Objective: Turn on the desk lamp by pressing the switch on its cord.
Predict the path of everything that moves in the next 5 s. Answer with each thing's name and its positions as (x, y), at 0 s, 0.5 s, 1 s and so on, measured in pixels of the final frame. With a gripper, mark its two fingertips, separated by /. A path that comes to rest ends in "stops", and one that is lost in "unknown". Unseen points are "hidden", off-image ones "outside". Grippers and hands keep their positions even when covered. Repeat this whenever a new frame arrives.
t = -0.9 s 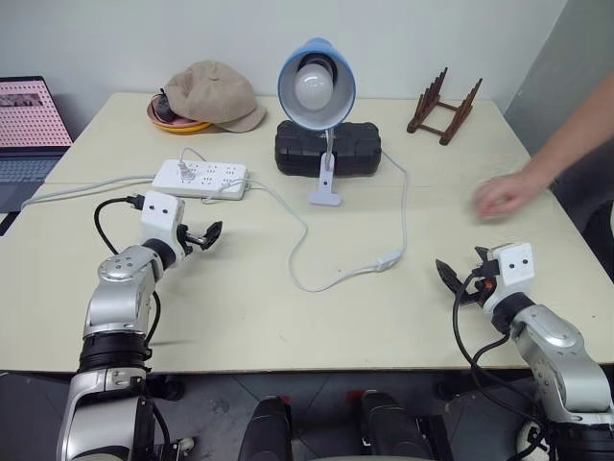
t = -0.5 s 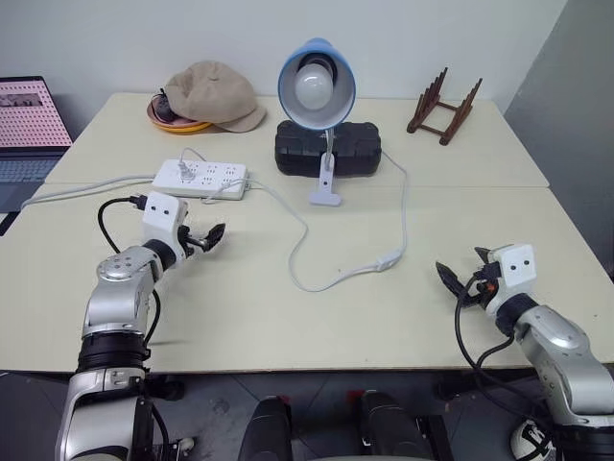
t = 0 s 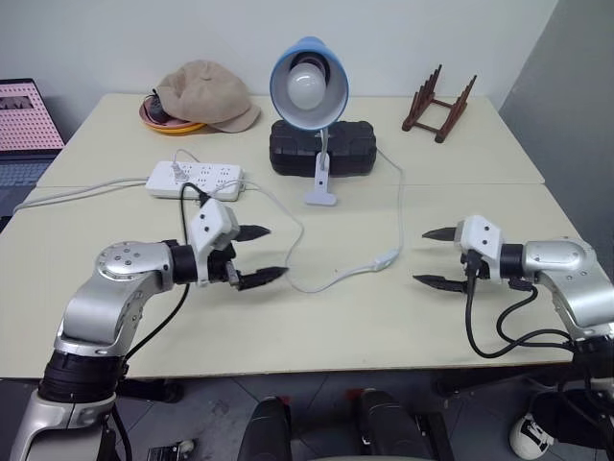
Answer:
white inline cord switch: (388, 260) (386, 261) (384, 261) (375, 256) (360, 252) (356, 257) (355, 259) (354, 261) (352, 264) (354, 259) (357, 253)
left gripper: (271, 231)/(289, 269) (284, 245)/(299, 287) (298, 259)/(310, 305) (304, 261)/(318, 303) (324, 254)/(339, 280) (339, 254)/(353, 275) (345, 256)/(355, 272) (350, 258)/(357, 269) (347, 265)/(352, 276) (313, 261)/(326, 282) (279, 244)/(299, 279)
right gripper: (422, 235)/(413, 277) (405, 243)/(402, 273) (388, 250)/(392, 269) (382, 252)/(381, 265) (369, 258)/(366, 269) (365, 263)/(362, 275) (363, 265)/(361, 278) (362, 267)/(360, 280) (361, 269)/(358, 283) (363, 260)/(360, 276) (366, 247)/(365, 268)

